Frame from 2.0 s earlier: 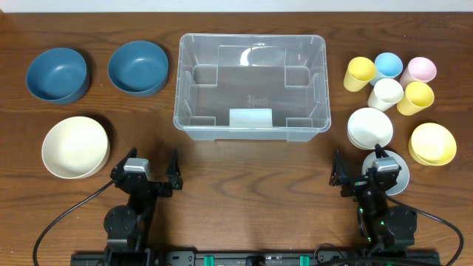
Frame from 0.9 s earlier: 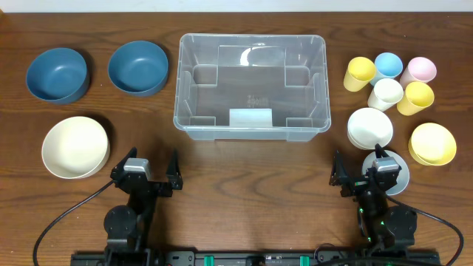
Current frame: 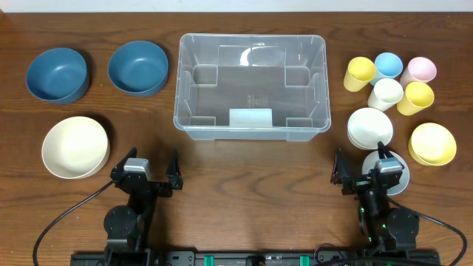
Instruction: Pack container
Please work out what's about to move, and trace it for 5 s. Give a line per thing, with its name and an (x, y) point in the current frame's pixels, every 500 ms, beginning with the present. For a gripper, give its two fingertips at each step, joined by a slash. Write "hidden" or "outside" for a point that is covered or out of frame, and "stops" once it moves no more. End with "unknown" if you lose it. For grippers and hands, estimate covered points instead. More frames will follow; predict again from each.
small grey bowl: (385, 173) (385, 173) (385, 173) (385, 173) (385, 173) (385, 173) (385, 173) (385, 173) (380, 167) (374, 166) (381, 165)
robot's right gripper: (338, 147)/(378, 143) (333, 148)/(372, 139) (357, 145)/(402, 142) (357, 161)/(402, 162) (317, 179)/(348, 170) (353, 174)/(390, 194) (378, 139)/(407, 171) (389, 157)/(410, 188) (386, 185)/(388, 188) (384, 187)/(384, 187) (392, 182)/(392, 182)

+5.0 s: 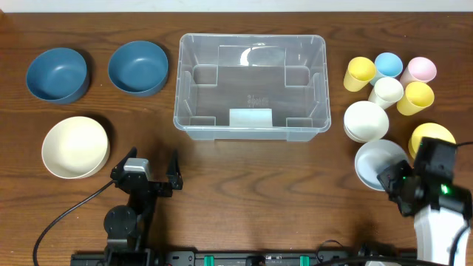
small grey bowl: (381, 165) (394, 120) (332, 82) (283, 54) (280, 62) (277, 70) (278, 74) (281, 76) stops
robot's right gripper: (392, 182)/(392, 182) (406, 117)/(406, 117) (337, 65)/(337, 65) (298, 53)/(298, 53) (293, 66)/(293, 66) (293, 69)/(293, 69) (294, 73)/(296, 72) (287, 74)/(303, 70) (282, 67)/(301, 62) (287, 55)/(323, 53) (378, 73)/(418, 93)

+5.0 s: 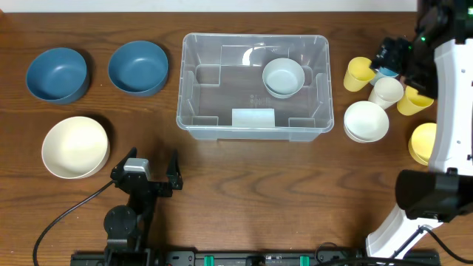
small white bowl: (366, 122) (366, 122) (366, 122) (366, 122) (364, 121) (361, 118) (376, 98) (336, 64) (302, 68) (282, 72) (284, 76)
robot's right gripper: (378, 73)/(418, 93) (371, 109)/(405, 130) (362, 124)/(389, 142) (371, 126)/(386, 136) (376, 133)/(379, 136) (377, 130)/(377, 130) (398, 109)/(398, 109) (352, 66)/(352, 66) (305, 65)/(305, 65) (295, 70)/(310, 70) (290, 80)/(313, 80)

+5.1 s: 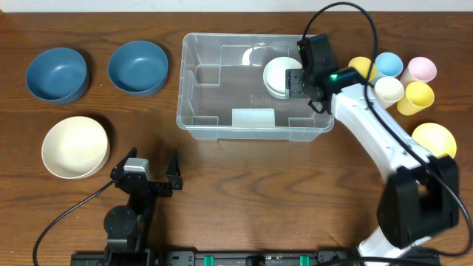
small yellow bowl: (432, 144) (432, 144) (432, 144) (432, 144) (422, 143) (405, 141) (377, 96) (314, 81) (293, 72) (285, 67) (285, 74)
robot's right gripper: (291, 80)/(316, 80) (381, 90)/(418, 109) (442, 132)/(464, 166) (436, 143)/(448, 171) (423, 163)/(425, 168) (410, 160)/(410, 160) (381, 104)/(381, 104) (325, 74)/(328, 74) (312, 67)/(313, 67) (302, 70)/(303, 70) (295, 64)/(319, 65)

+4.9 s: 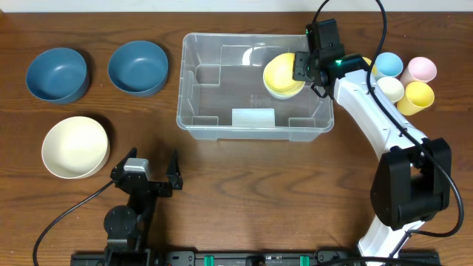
yellow cup: (416, 98) (416, 98) (416, 98) (416, 98) (416, 98) (416, 98) (416, 98) (416, 98) (413, 105) (427, 81) (344, 64)
robot's right gripper: (296, 64)/(317, 65) (282, 72)/(306, 72) (288, 70)/(317, 70) (385, 62)/(416, 78) (398, 84)/(424, 102) (399, 87)/(420, 103) (430, 96)/(447, 112) (423, 103)/(436, 116) (426, 114)/(426, 114) (440, 96)/(440, 96) (351, 71)/(351, 71)

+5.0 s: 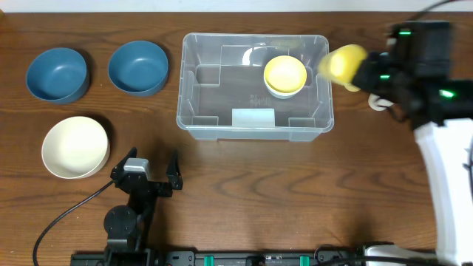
yellow cup: (344, 64) (285, 92) (280, 102) (281, 103) stops
robot's right gripper: (351, 71)/(351, 71) (299, 94)/(299, 94) (293, 101)/(293, 101) (297, 106)/(297, 106) (290, 107)/(301, 110) (280, 97)/(308, 102) (316, 57)/(347, 67) (396, 80)/(420, 97) (388, 101)/(404, 114) (392, 113)/(392, 113) (396, 112)/(396, 112)

